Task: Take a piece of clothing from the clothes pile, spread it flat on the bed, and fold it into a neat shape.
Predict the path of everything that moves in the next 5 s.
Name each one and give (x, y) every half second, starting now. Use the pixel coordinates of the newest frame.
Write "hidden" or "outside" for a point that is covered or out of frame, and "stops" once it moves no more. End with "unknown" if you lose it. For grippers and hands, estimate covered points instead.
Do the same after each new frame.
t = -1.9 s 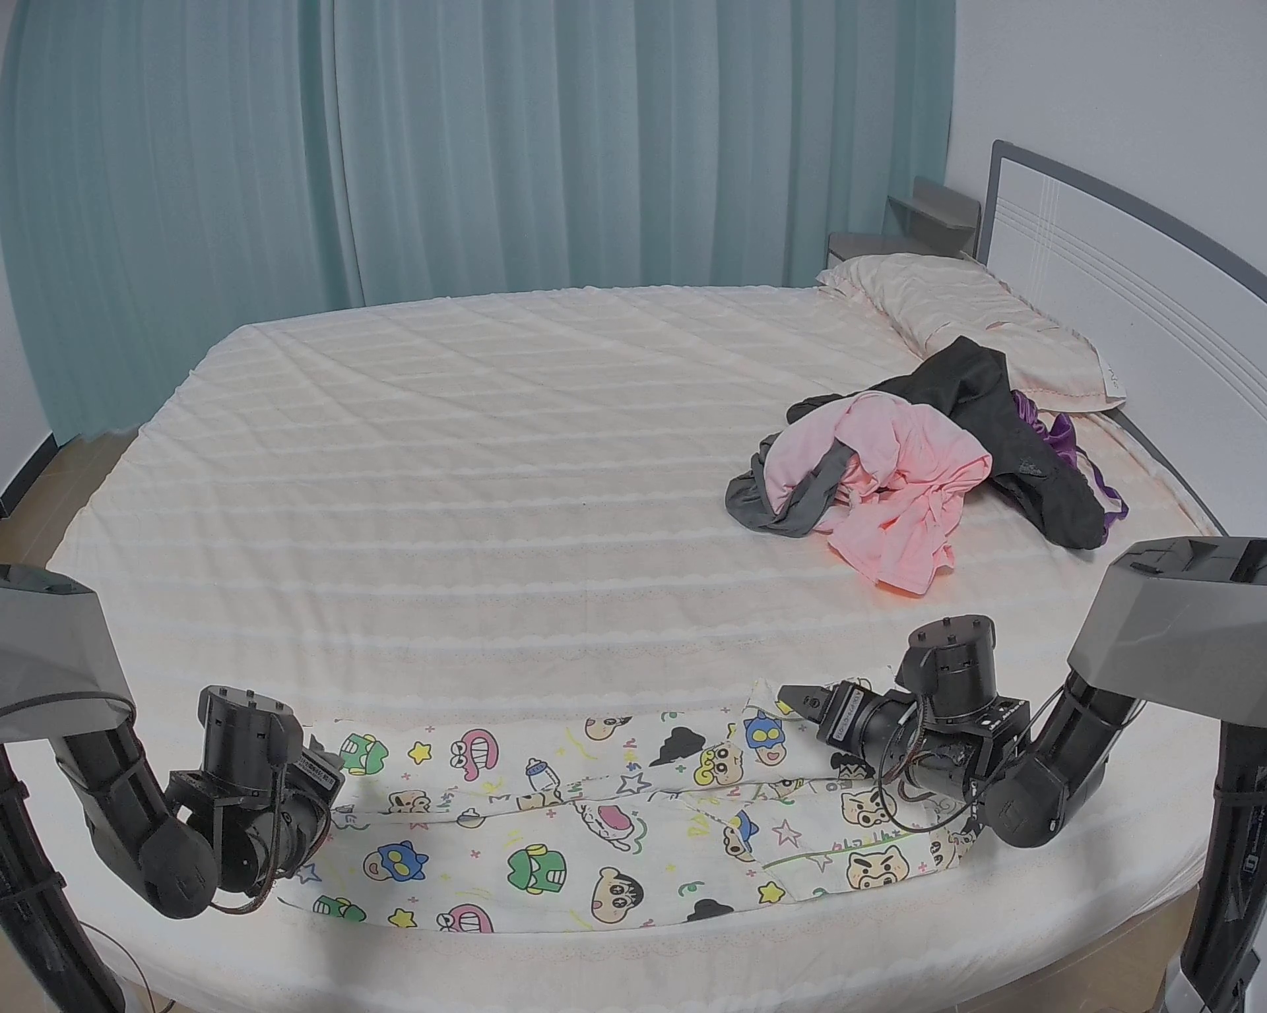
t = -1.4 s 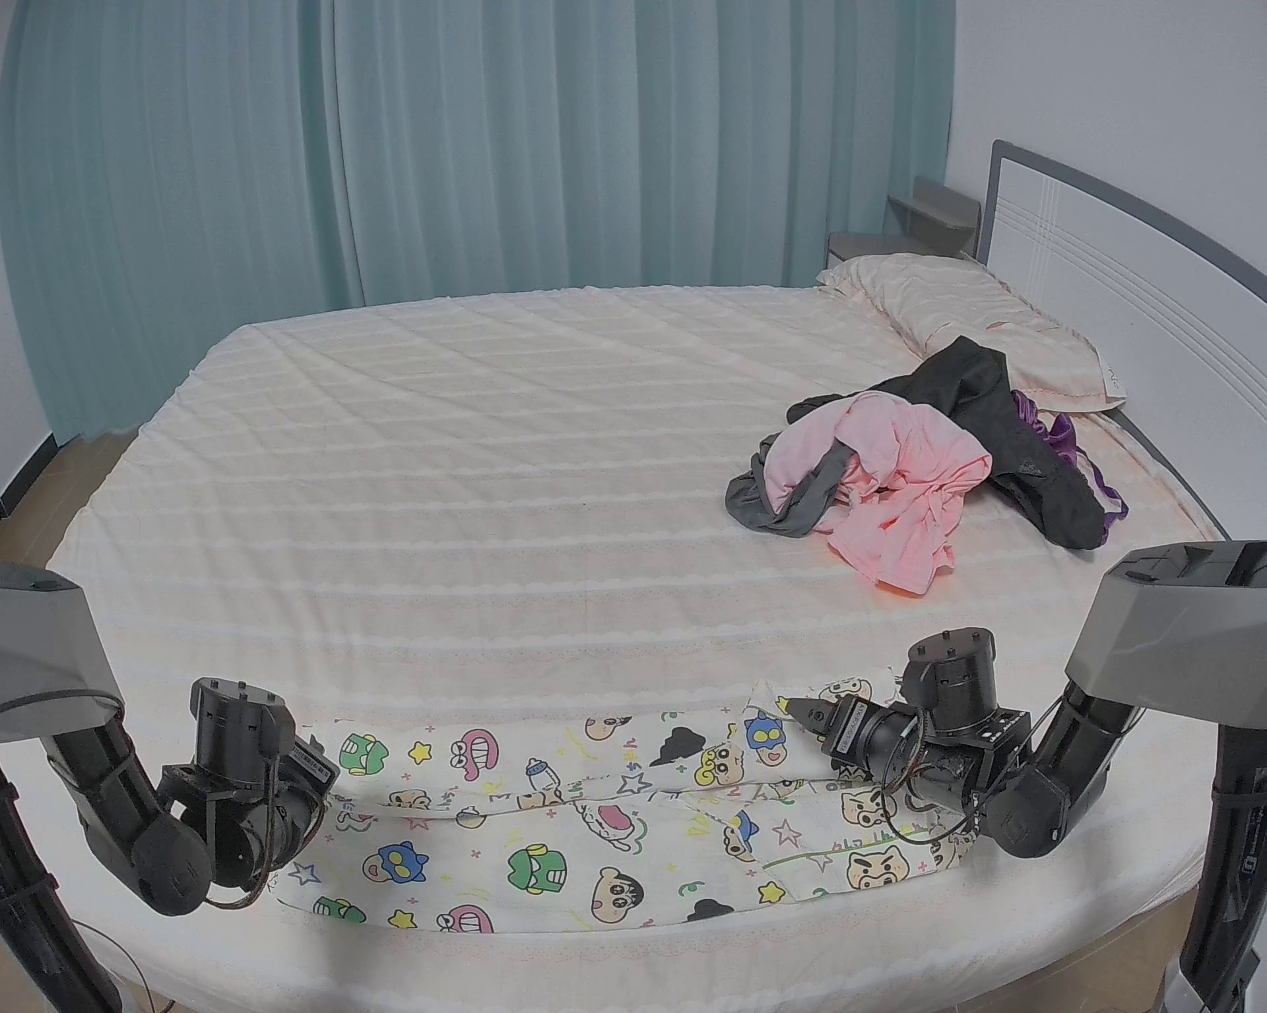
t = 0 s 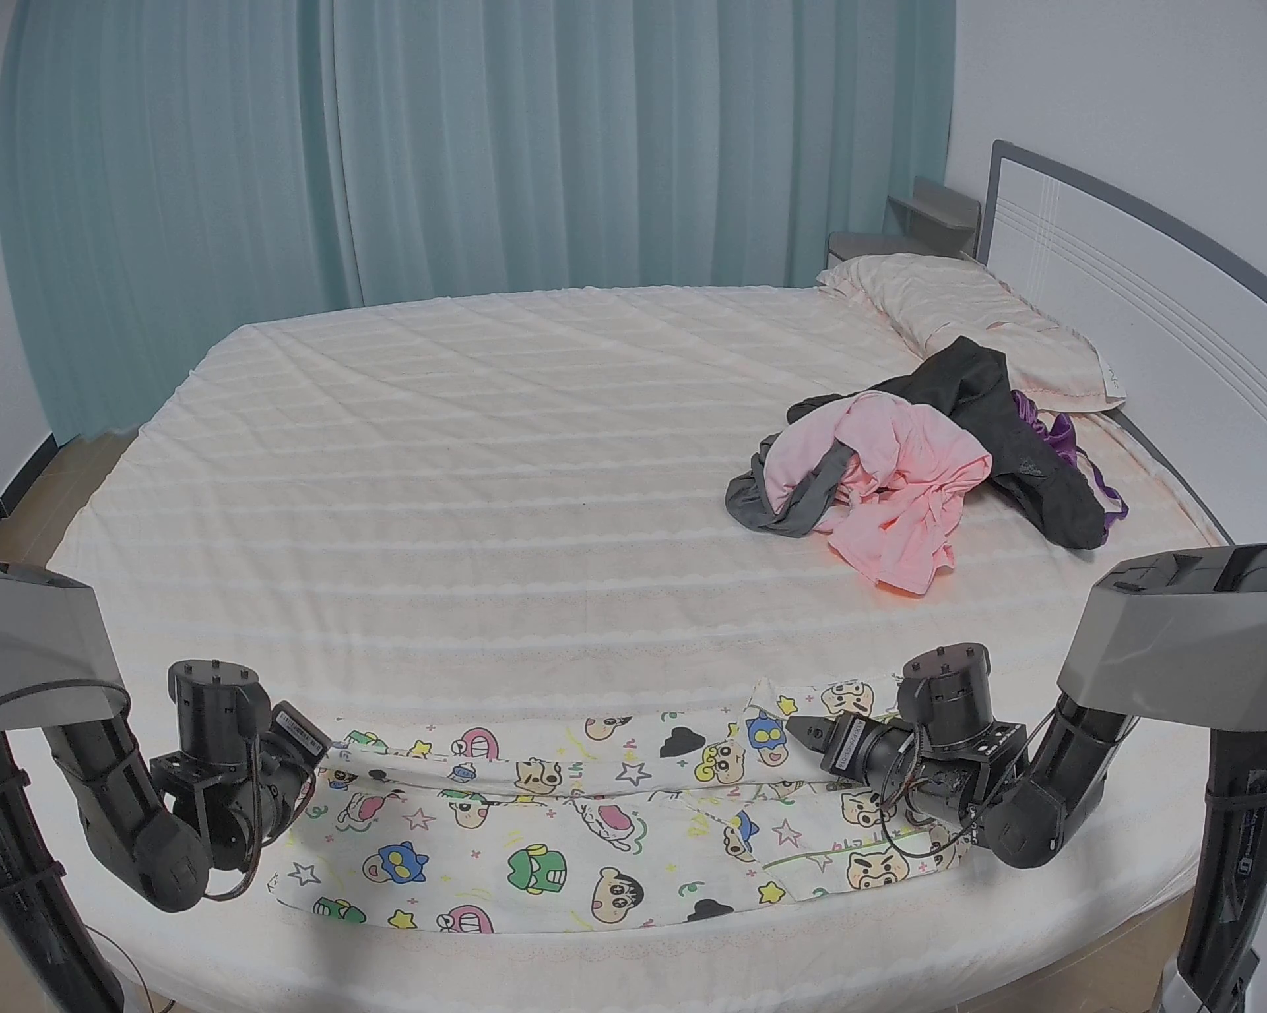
white cartoon-print shirt: (626, 811) (626, 811) (626, 811) (626, 811) (626, 811) (626, 811) (624, 811) (622, 810) (613, 807) (558, 807) (496, 804)
robot's left gripper: (299, 743) (298, 797) (283, 792) (261, 774) (293, 801) (313, 797) (318, 809) (320, 810) (296, 792) (235, 770) (142, 737)
robot's right gripper: (845, 741) (850, 739) (871, 710) (946, 702) (951, 712) stops

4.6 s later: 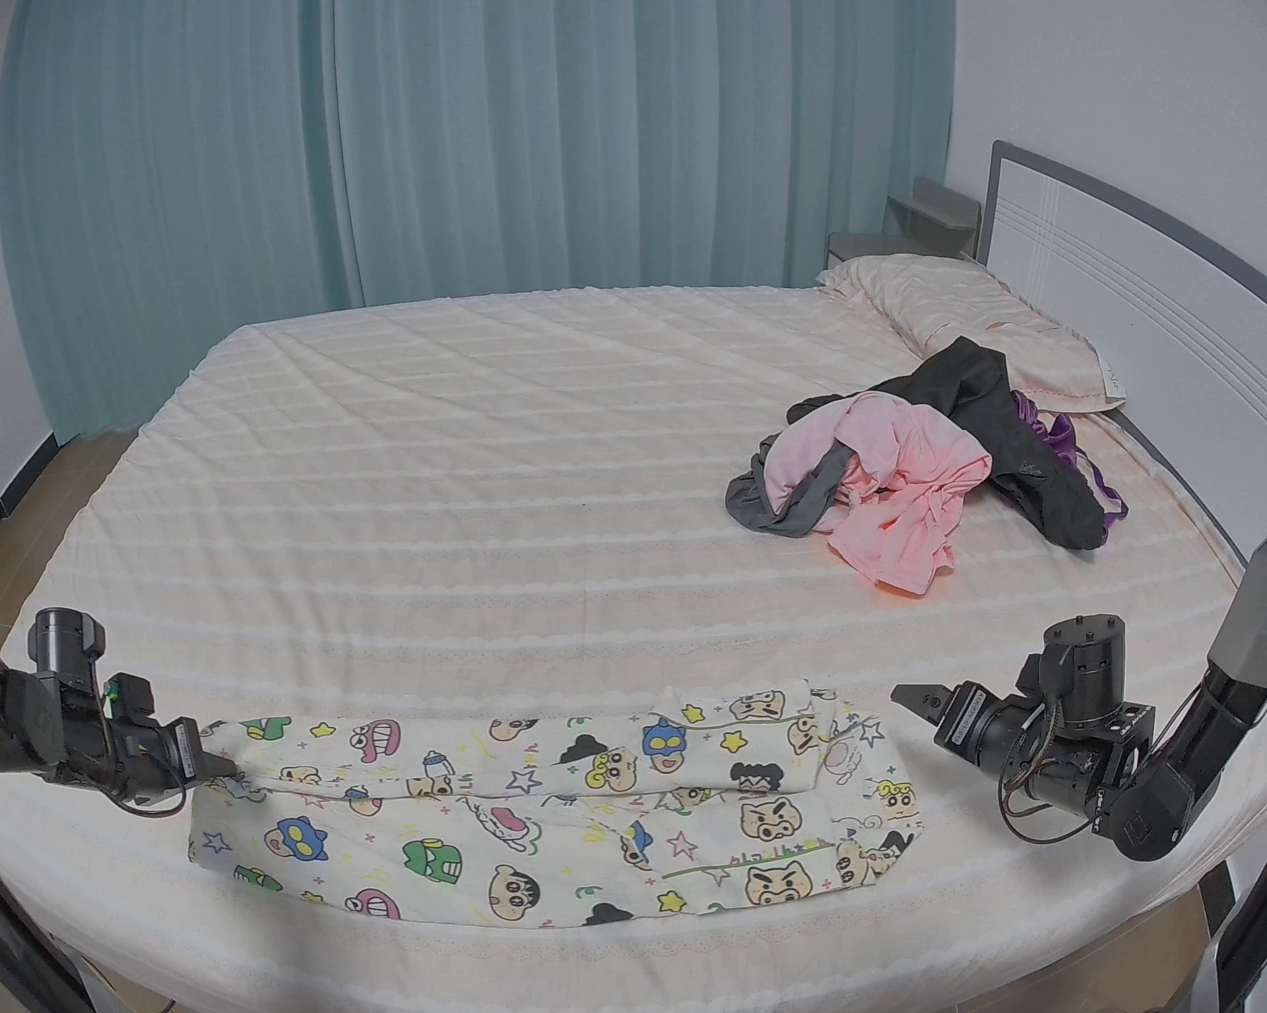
white cartoon-print shirt: (546, 807) (483, 803) (517, 801) (577, 796) (622, 795) (643, 797) (648, 812) (649, 815) (652, 796) (659, 782) (674, 783)
robot's left gripper: (217, 769) (138, 730) (243, 710) (472, 697) (643, 708) (717, 696) (729, 689) (556, 755) (438, 807) (426, 811) (423, 817)
robot's right gripper: (947, 720) (946, 720) (946, 720) (946, 720) (945, 720) (945, 719) (945, 720) (945, 722) (941, 730) (934, 738) (896, 805)

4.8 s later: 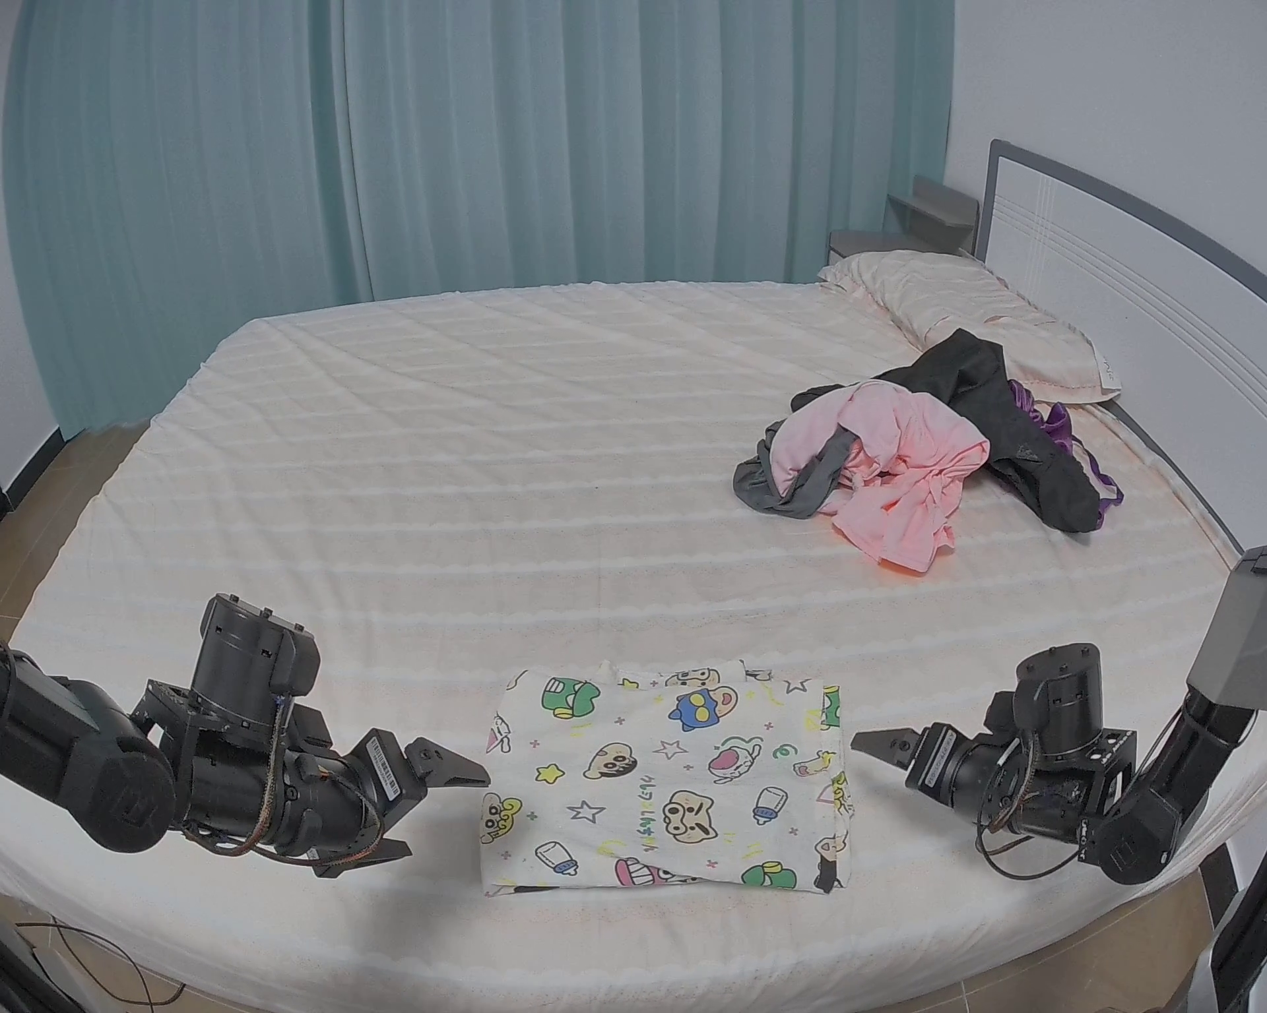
white cartoon-print shirt: (667, 782) (685, 785) (685, 785) (689, 783) (691, 787) (691, 787) (693, 786) stops
robot's left gripper: (423, 815) (425, 819) (428, 821) (429, 823) (429, 824) (430, 826) (433, 831) stops
robot's right gripper: (909, 763) (894, 853) (861, 864) (889, 852) (913, 841) (906, 747) (842, 692) (844, 692) (844, 661) stops

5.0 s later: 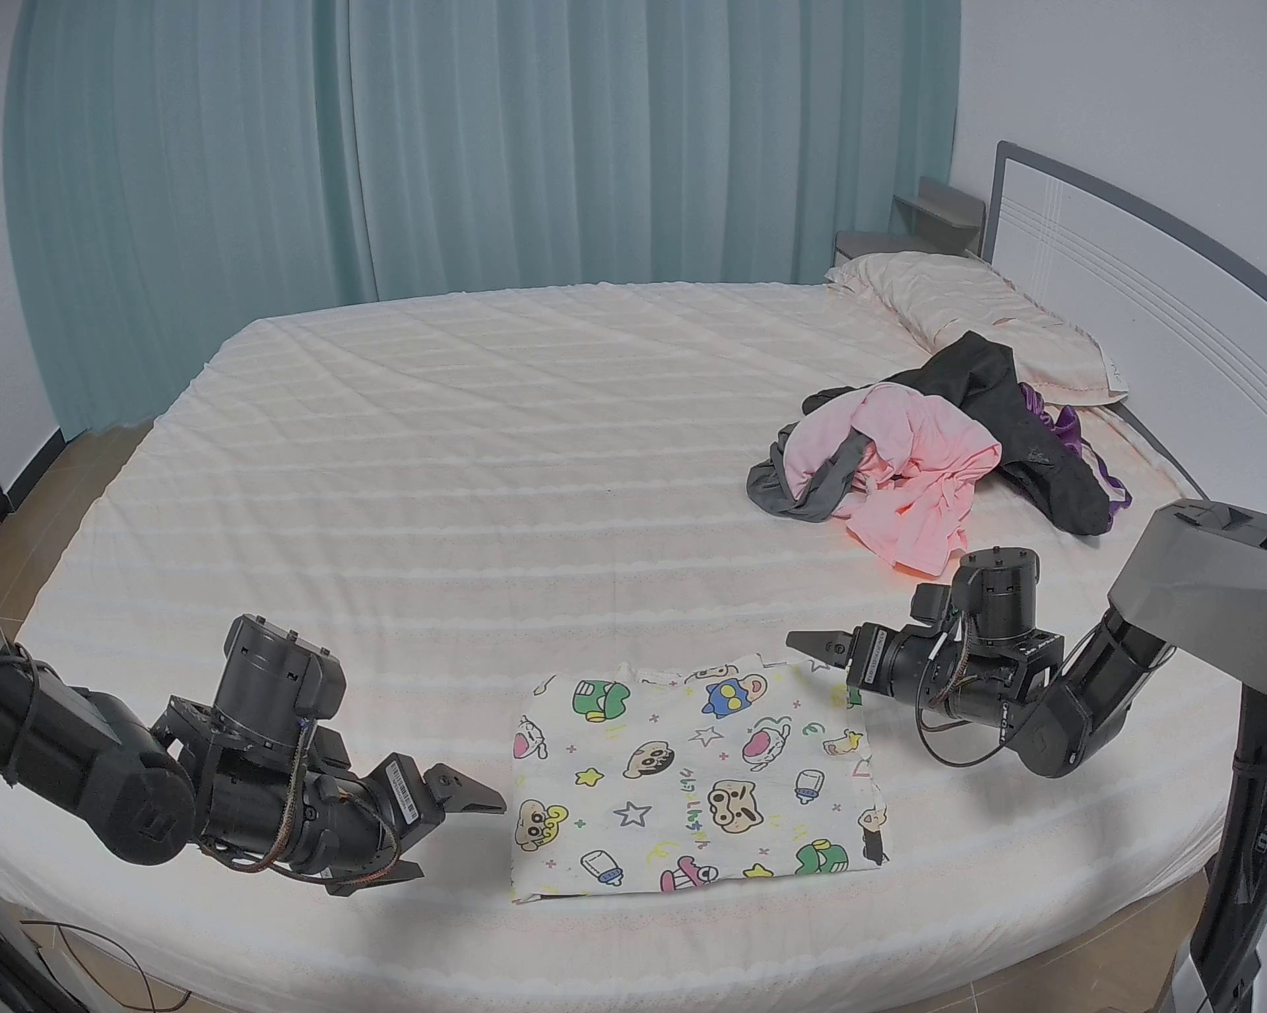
robot's left gripper: (437, 838) (437, 841) (437, 842) (437, 842) (438, 843) (439, 838) (481, 773) (543, 779) (570, 781) (565, 777) (544, 788)
robot's right gripper: (843, 653) (838, 670) (832, 671) (847, 655) (851, 634) (858, 638) (884, 705) (837, 761) (808, 764) stops

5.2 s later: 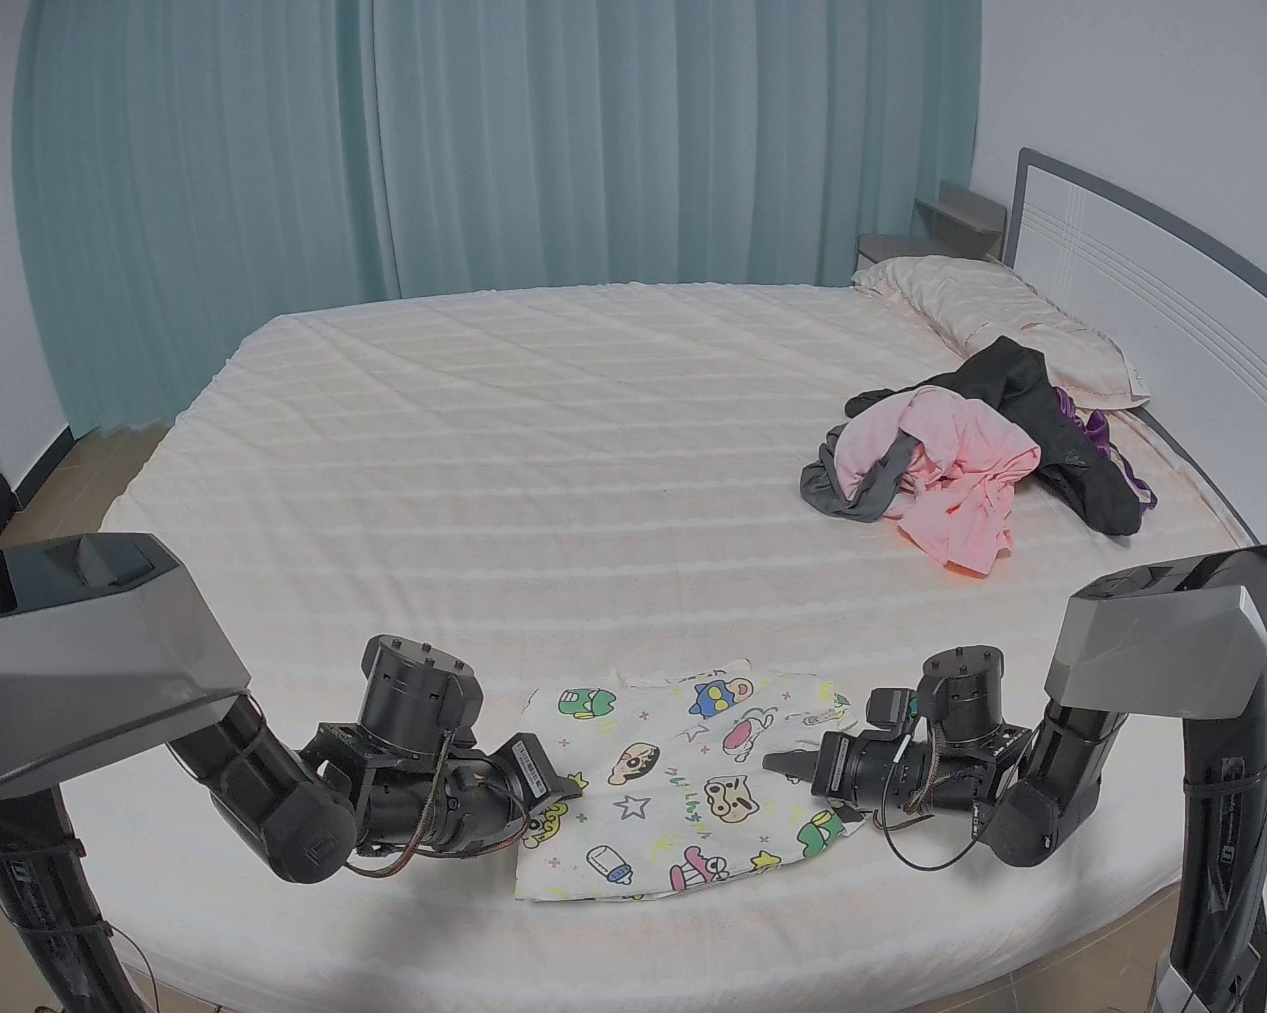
white cartoon-print shirt: (687, 782) (687, 782) (699, 787) (701, 792) (703, 797) stops
robot's left gripper: (539, 794) (537, 796) (530, 805) (525, 806) (521, 795) (521, 793) (521, 787) (515, 771) stops
robot's right gripper: (807, 755) (806, 755) (817, 763) (852, 777) (880, 816) (911, 846) (933, 836) (900, 703) (847, 692) (851, 689) (860, 681)

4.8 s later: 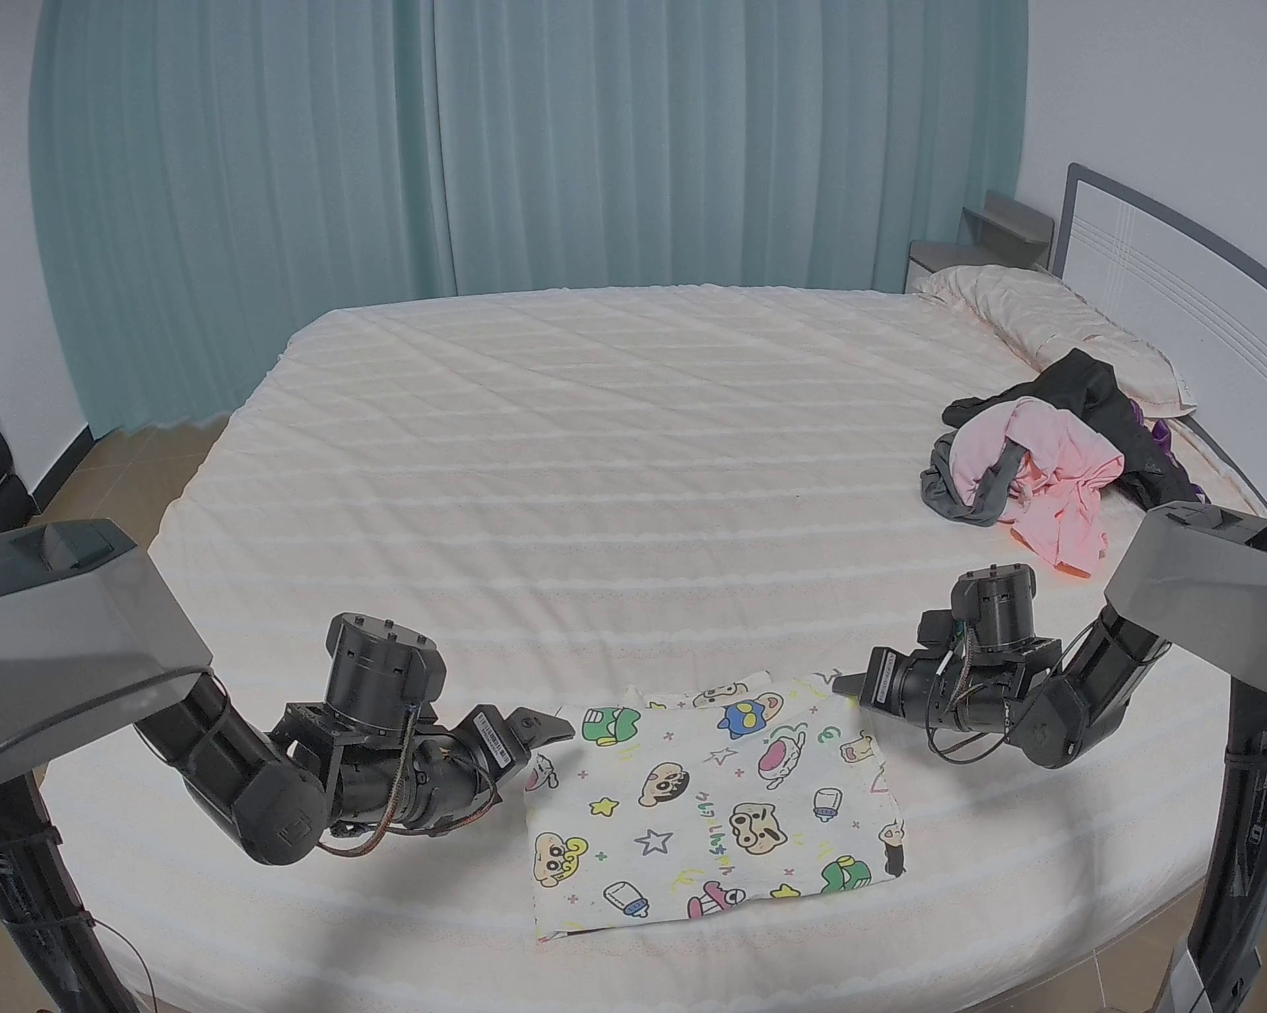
robot's left gripper: (515, 767) (516, 768) (516, 738) (558, 775) (542, 752) (334, 609) (78, 605) outside outside (52, 861) (86, 889)
robot's right gripper: (856, 685) (860, 675) (865, 663) (871, 663) (896, 640) (1023, 593) (1178, 680) (1201, 859) (1234, 855) (1234, 856) (1213, 876)

